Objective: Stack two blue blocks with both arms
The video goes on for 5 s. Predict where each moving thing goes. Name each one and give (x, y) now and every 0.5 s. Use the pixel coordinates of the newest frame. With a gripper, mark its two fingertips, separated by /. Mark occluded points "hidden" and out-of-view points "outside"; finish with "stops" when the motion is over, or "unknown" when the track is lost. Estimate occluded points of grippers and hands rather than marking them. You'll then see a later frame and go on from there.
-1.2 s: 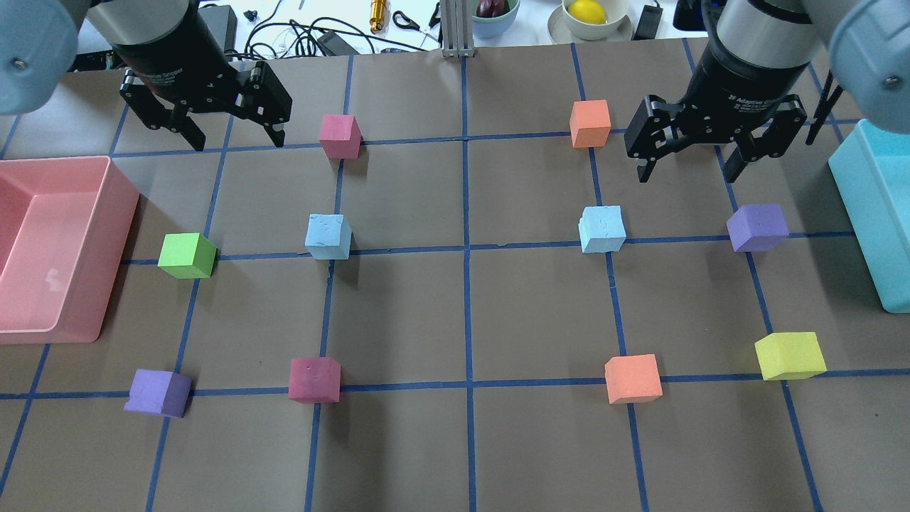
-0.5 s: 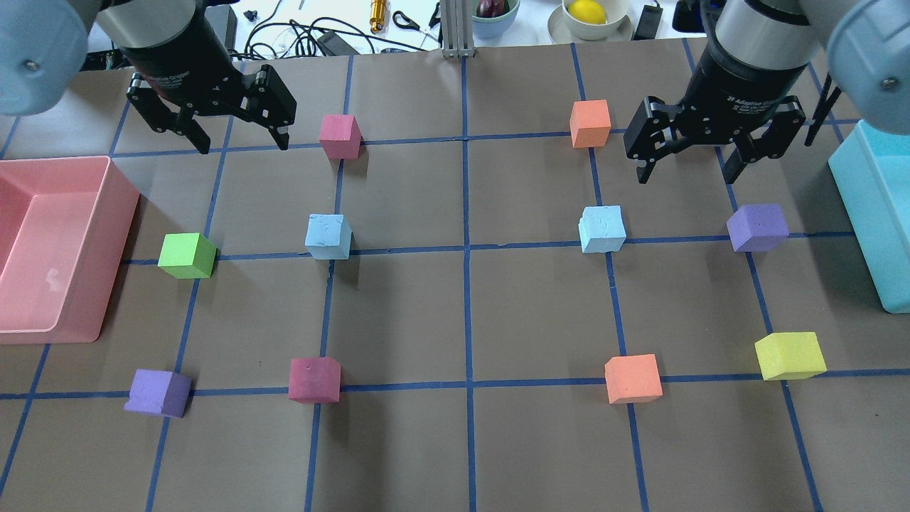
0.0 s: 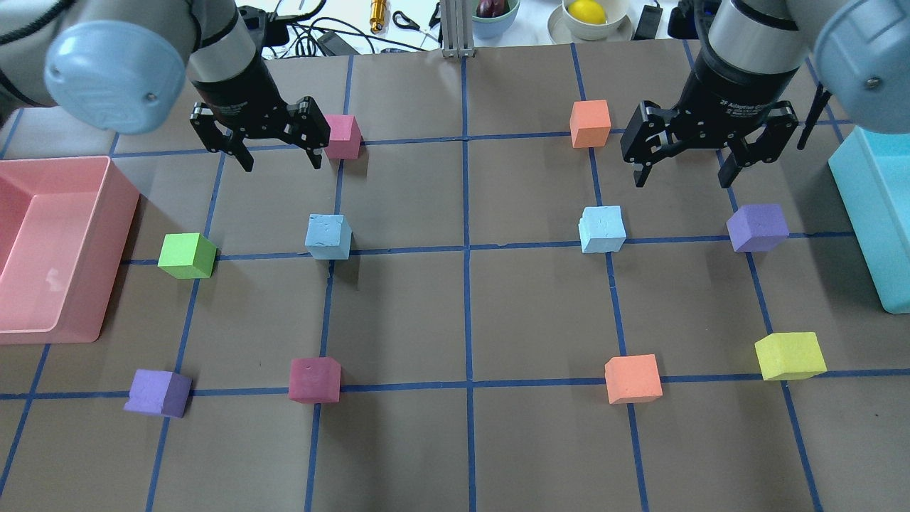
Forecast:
light blue block: (328, 236) (328, 236) (328, 236) (328, 236) (328, 236) (328, 238) (328, 238) (325, 231) (319, 217) (314, 210) (315, 204)
light blue block: (601, 229) (601, 229) (601, 229) (601, 229) (601, 229) (601, 225) (589, 217) (540, 203) (480, 221) (468, 231) (466, 232)
robot's left gripper: (254, 167)/(316, 164) (288, 200)/(341, 198) (296, 214)/(346, 214) (302, 226)/(350, 226) (305, 233)/(353, 233) (309, 234)/(353, 234) (317, 239)/(346, 239) (315, 228)/(343, 228) (310, 217)/(339, 217) (304, 211)/(334, 211) (306, 203)/(336, 203)
robot's right gripper: (641, 181)/(718, 182) (626, 176)/(692, 175) (602, 179)/(659, 175) (592, 205)/(643, 201) (583, 219)/(633, 217) (582, 225)/(626, 223) (577, 211)/(606, 211) (510, 197)/(540, 198) (469, 218)/(497, 220) (457, 226)/(484, 228) (451, 227)/(486, 229)

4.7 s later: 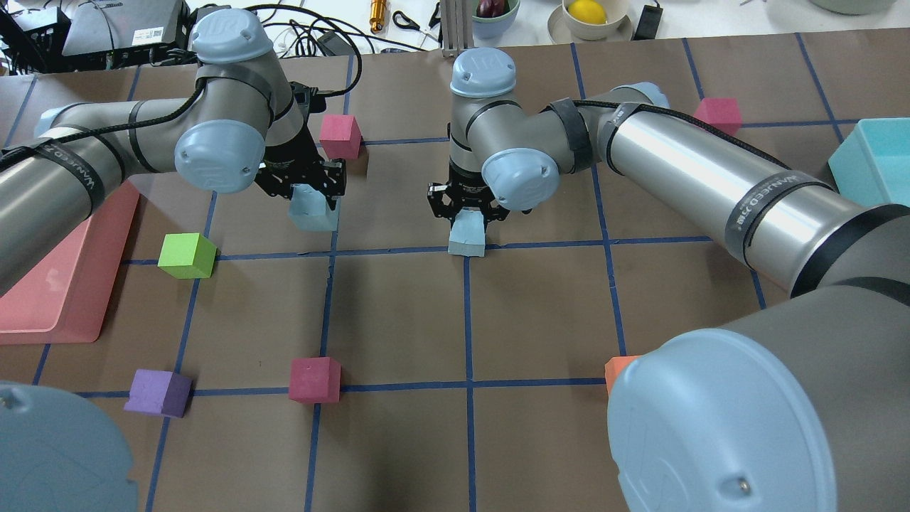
light blue block: (313, 208) (315, 202) (320, 201) (351, 198) (395, 200) (427, 208) (460, 216) stops
robot's left gripper: (303, 208)/(333, 207) (306, 203)/(336, 202) (310, 200)/(340, 200) (342, 195)/(373, 195) (395, 201)/(426, 199) (436, 211)/(467, 210) (446, 215)/(477, 214) (439, 209)/(491, 208) (387, 161)/(445, 161) (283, 131)/(349, 136) (233, 142)/(304, 147)
robot's right gripper: (457, 227)/(484, 229) (446, 226)/(493, 230) (458, 213)/(508, 215) (517, 173)/(574, 178) (605, 164)/(671, 166) (649, 166)/(724, 164) (655, 179)/(733, 177) stops

